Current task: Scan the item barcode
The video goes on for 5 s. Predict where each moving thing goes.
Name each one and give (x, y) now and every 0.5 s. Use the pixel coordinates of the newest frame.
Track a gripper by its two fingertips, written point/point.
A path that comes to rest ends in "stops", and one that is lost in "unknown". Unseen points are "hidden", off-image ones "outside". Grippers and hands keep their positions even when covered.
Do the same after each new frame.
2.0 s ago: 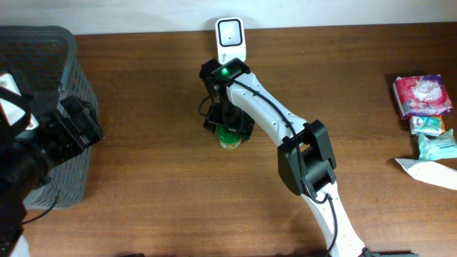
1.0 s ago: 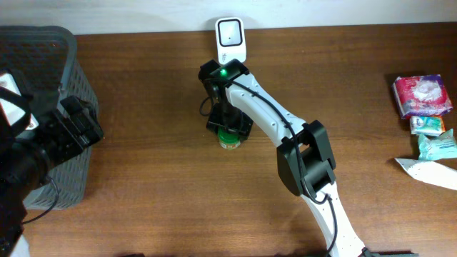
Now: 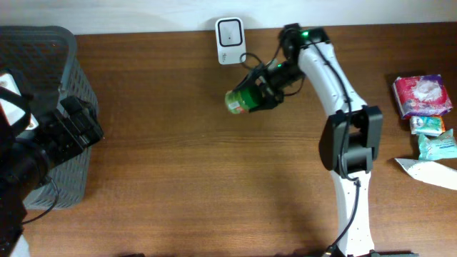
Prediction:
green-lidded jar: (243, 99) (239, 85) (239, 84) (239, 83) (242, 60) (236, 21) (232, 11) (231, 14) (387, 72) (388, 91) (389, 104)
robot's right gripper: (235, 92)/(247, 107) (235, 75)/(242, 94) (235, 73)/(240, 92) (235, 73)/(241, 92) (230, 68)/(245, 74) (232, 13)/(250, 17) (221, 20)/(240, 19) (228, 23)/(247, 22) (347, 53)/(366, 58) (378, 93)/(402, 104) (388, 81)/(418, 96)

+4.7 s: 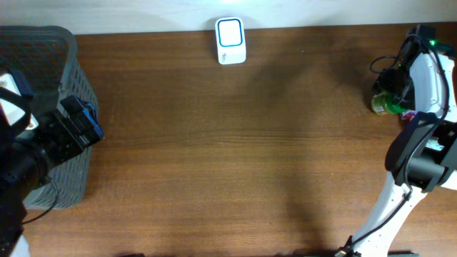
robot's right gripper: (379, 94)/(406, 107) (398, 56)/(433, 75) (353, 102)/(400, 113) (327, 177)/(370, 183) (317, 164)/(358, 171) (310, 166)/(347, 162) (315, 169)/(351, 163) (317, 159)/(354, 153) (313, 159)/(349, 151) stops

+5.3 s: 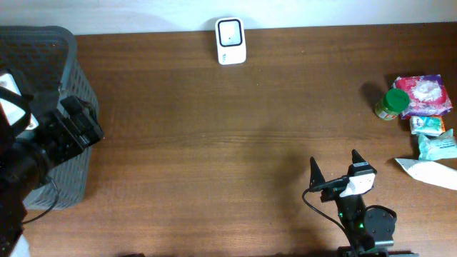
robot's left gripper: (43, 137)/(92, 108) (43, 137)/(92, 108) (64, 139)/(115, 119) (112, 152)/(156, 153) (123, 161)/(163, 165) (117, 154)/(160, 159) (113, 163)/(152, 160) (104, 165)/(143, 159) (108, 165)/(148, 160) stops

